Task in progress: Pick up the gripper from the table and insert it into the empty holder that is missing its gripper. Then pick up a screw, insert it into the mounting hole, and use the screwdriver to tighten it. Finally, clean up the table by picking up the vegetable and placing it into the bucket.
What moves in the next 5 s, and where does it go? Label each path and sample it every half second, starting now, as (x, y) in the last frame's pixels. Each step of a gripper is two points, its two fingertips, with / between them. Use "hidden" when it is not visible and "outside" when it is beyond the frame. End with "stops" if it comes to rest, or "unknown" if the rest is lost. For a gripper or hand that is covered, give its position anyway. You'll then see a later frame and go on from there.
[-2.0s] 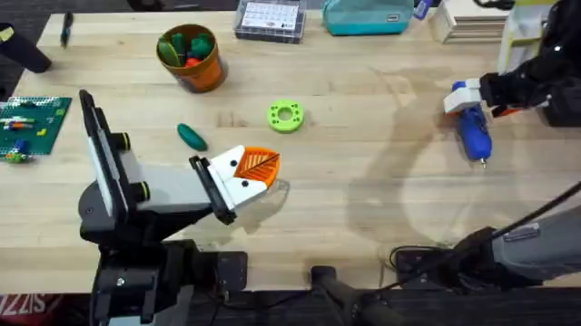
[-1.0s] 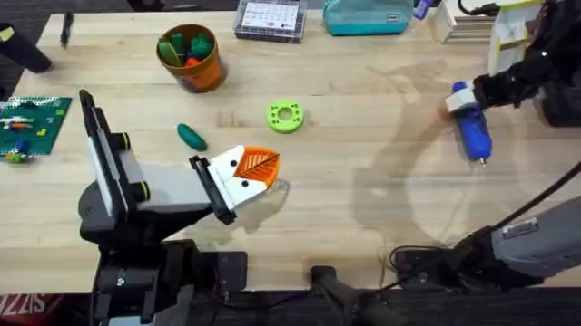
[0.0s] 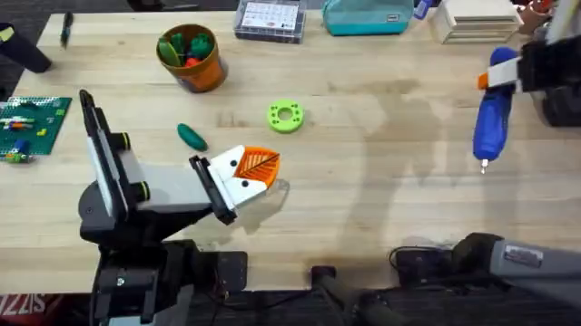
blue electric screwdriver: (495, 106) (419, 82) (310, 56) (235, 67) (214, 75) (226, 85) (212, 93) (209, 91) (207, 89) (200, 83) (197, 60)
right gripper: (478, 81)/(488, 85) (402, 62)/(410, 67) (281, 9)/(290, 6) (192, 30)/(204, 11) (177, 69)/(194, 33) (201, 86)/(214, 49) (189, 102)/(201, 60) (184, 102)/(198, 59) (181, 101)/(196, 57) (175, 97)/(189, 52) (153, 53)/(169, 26)

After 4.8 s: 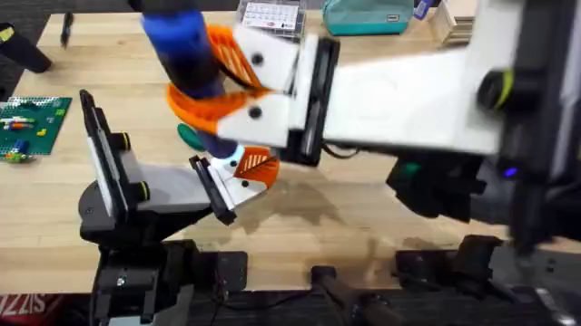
blue electric screwdriver: (193, 72) (202, 41) (298, 34) (350, 66) hidden (353, 71) stops
left gripper: (277, 153)/(280, 158) (278, 153)/(280, 156) (278, 153)/(280, 156) (277, 152)/(279, 155) (276, 151)/(278, 154) (275, 149)/(278, 155) (267, 136)/(287, 167) (251, 123)/(257, 161) (232, 113)/(199, 141) (214, 109)/(154, 129) (205, 122)/(164, 150)
right gripper: (167, 89)/(182, 43) (133, 0)/(150, 0) (270, 35)/(277, 17) (334, 72)/(324, 44) (339, 86)/(327, 41) (334, 89)/(329, 57) (346, 89)/(363, 78) (369, 97)/(401, 92) (387, 109)/(425, 107) (401, 118)/(445, 119) (401, 117)/(445, 118)

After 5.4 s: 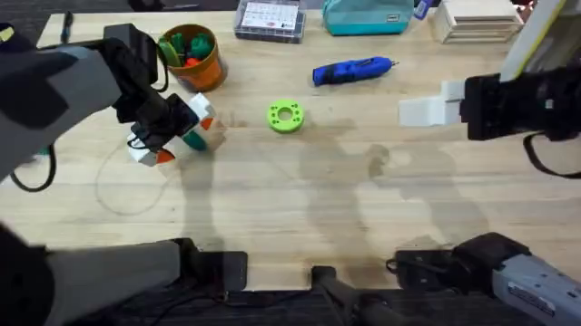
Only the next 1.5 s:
dark green toy cucumber: (192, 137) (184, 142) (180, 86) (175, 46)
left gripper: (207, 129)/(175, 158) (197, 138)/(180, 151) (192, 80)/(174, 91) (183, 38)/(166, 47)

